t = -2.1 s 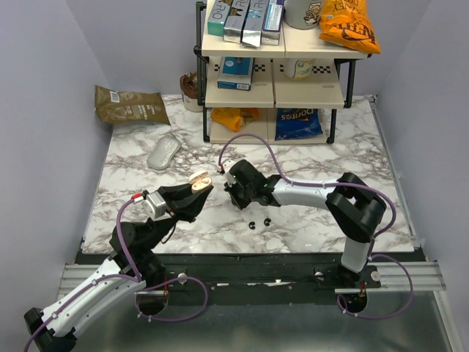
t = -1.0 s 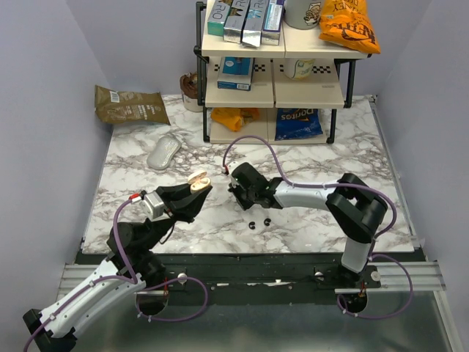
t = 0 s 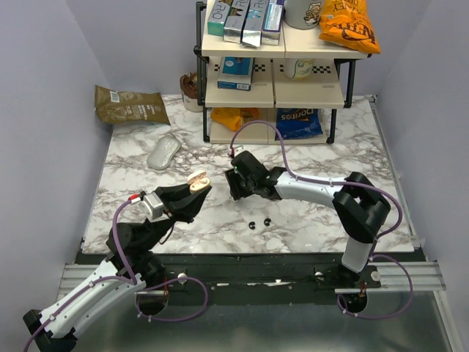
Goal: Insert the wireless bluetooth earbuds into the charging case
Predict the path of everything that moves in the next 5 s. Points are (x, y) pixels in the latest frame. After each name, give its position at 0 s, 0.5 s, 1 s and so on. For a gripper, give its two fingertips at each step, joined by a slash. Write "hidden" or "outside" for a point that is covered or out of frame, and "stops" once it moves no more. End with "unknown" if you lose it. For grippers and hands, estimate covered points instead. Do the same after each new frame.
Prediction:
beige charging case: (199, 182) (199, 182) (199, 182) (199, 182) (201, 180) (212, 170) (232, 153) (250, 140) (257, 135) (257, 140) (256, 143)
robot's left gripper: (206, 180)/(211, 185) (206, 180)/(211, 185) (206, 180)/(211, 185) (206, 180)/(211, 185) (207, 180)/(212, 185) (217, 170)/(222, 175) (238, 151)/(243, 157) (256, 142)/(260, 148) (265, 134)/(270, 140) (264, 145)/(268, 150) (264, 143)/(268, 149)
robot's right gripper: (232, 193)/(243, 188) (237, 194)/(248, 194) (238, 193)/(246, 193) (242, 193)/(245, 193) (248, 192)/(251, 192) (257, 152)/(259, 151) (273, 130)/(276, 128) (268, 132)/(271, 130) (268, 129)/(270, 127) (258, 135)/(260, 133) (256, 140)/(258, 138)

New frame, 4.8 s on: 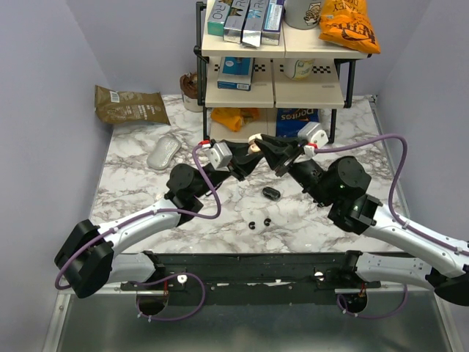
robot's right gripper: (257, 138)/(259, 135) (257, 138)/(260, 136) (264, 132)/(267, 131) (257, 137)/(260, 136) (255, 139)/(258, 137) (254, 140)/(256, 139) (252, 142)/(257, 138) (250, 142)/(262, 134) (248, 142)/(265, 132) (248, 142)/(268, 131) (259, 137)/(281, 127)

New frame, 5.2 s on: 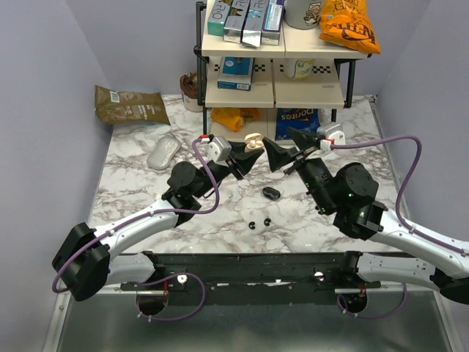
beige charging case: (254, 142) (254, 142) (253, 143) (252, 143) (252, 143) (244, 143) (227, 150) (222, 164) (227, 174) stops
beige earbud: (252, 144) (251, 145) (251, 145) (250, 145) (250, 145) (242, 146) (226, 153) (221, 167) (225, 177) stops
robot's left gripper: (259, 143)/(264, 148) (259, 143)/(264, 148) (259, 144)/(263, 149) (258, 144)/(263, 149) (258, 144)/(262, 150) (253, 143)/(258, 148) (229, 151)/(234, 154) (229, 166)/(235, 169) (232, 175)/(237, 179) stops
robot's right gripper: (264, 137)/(286, 127) (256, 148)/(277, 136) (251, 147)/(272, 136) (251, 146)/(272, 134) (250, 144)/(270, 132) (268, 135)/(289, 128) (288, 183)/(303, 181) (283, 227)/(303, 223) (290, 244)/(310, 244) (291, 243)/(308, 243) (293, 244)/(306, 244)

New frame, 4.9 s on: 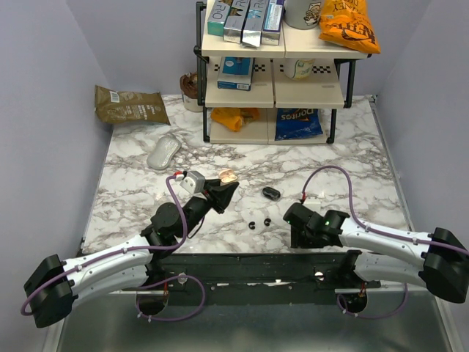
beige charging case: (228, 177) (228, 177) (227, 177) (227, 177) (228, 171) (230, 162) (237, 154) (248, 150) stops
beige earbud: (226, 179) (226, 179) (225, 179) (224, 180) (226, 173) (228, 165) (236, 157) (246, 155) hidden hidden hidden
robot's left gripper: (234, 178)/(238, 181) (234, 178)/(238, 181) (233, 178)/(238, 181) (232, 178)/(237, 182) (229, 177)/(234, 181) (233, 167)/(238, 170) (250, 145)/(255, 149) (259, 149)/(263, 154) stops
robot's right gripper: (293, 243)/(307, 244) (295, 244)/(305, 244) (294, 242)/(299, 242) (286, 238)/(290, 238) (279, 220)/(283, 221) (270, 168)/(274, 168) (260, 153)/(263, 151) (254, 145)/(257, 144) (248, 148)/(251, 146) stops

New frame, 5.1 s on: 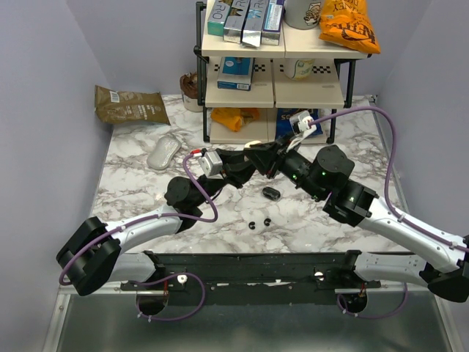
beige charging case: (252, 150) (251, 148) (250, 147) (243, 144) (219, 149) (210, 162) (201, 172) stops
beige earbud: hidden hidden hidden (241, 147) (219, 152) (208, 166) (199, 175) stops
beige earbud: hidden hidden hidden (248, 144) (224, 149) (214, 163) (205, 172) stops
robot's left gripper: (260, 149)/(264, 155) (259, 148)/(263, 154) (258, 148)/(262, 153) (248, 143)/(253, 147) (224, 147)/(229, 149) (216, 166)/(221, 169) (207, 172)/(212, 174) stops
robot's right gripper: (245, 149)/(248, 147) (242, 152)/(250, 147) (239, 149)/(249, 143) (259, 125)/(273, 122) (273, 154)/(287, 153) (251, 180)/(262, 177) (246, 191)/(256, 190) (250, 189)/(252, 189) (248, 190)/(249, 190) (245, 195)/(250, 187) (245, 185)/(249, 184)

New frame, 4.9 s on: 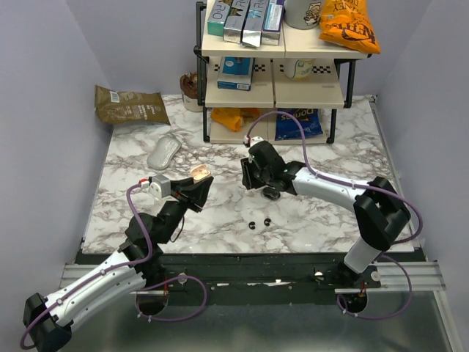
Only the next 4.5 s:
robot's right gripper: (243, 183)/(250, 180) (249, 196)/(249, 196) (254, 195)/(254, 195) (255, 189)/(255, 189) (255, 196)/(255, 196) (249, 189)/(249, 189) (252, 183)/(252, 183) (249, 180)/(250, 180) (251, 185)/(251, 185) (246, 184)/(246, 184)

